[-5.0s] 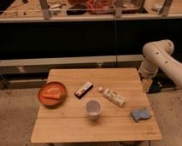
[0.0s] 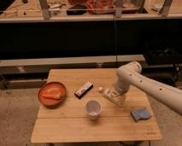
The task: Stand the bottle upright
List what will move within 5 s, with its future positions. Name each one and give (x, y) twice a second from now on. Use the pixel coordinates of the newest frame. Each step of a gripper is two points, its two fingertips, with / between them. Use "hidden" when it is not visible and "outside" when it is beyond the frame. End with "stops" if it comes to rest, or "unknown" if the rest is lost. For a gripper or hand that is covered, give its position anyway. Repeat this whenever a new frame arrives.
white labeled bottle: (113, 97) (112, 98) (112, 98) (112, 99) (111, 99) (111, 100) (110, 100) (110, 101) (109, 101) stops
robot's right gripper: (118, 106)/(111, 90) (117, 107)/(110, 91) (117, 108)/(110, 92) (118, 108)/(111, 92) (119, 109)/(112, 93) (119, 110)/(113, 95) (118, 106)/(115, 100) (117, 104)/(116, 103) (117, 105)/(117, 103) (118, 105)/(117, 103) (119, 106)/(118, 103)

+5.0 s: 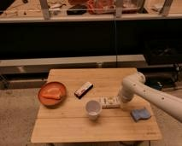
white labeled bottle: (109, 103) (110, 103) (111, 104) (112, 104) (113, 105) (114, 106) (115, 106) (116, 107) (117, 107) (118, 108) (119, 109)
robot's right gripper: (119, 106)/(118, 103) (120, 107)/(118, 102) (121, 106)/(119, 103) (123, 106)/(122, 103) (127, 111)/(122, 100) (128, 112)/(123, 100) (129, 112)/(124, 101) (129, 111)/(126, 104) (130, 113)/(127, 104) (130, 111)/(128, 107) (130, 112)/(129, 108)

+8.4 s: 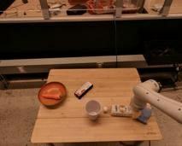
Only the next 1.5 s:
robot's right gripper: (131, 117)/(129, 110) (134, 123)/(128, 105) (133, 122)/(127, 104) (135, 120)/(130, 102)

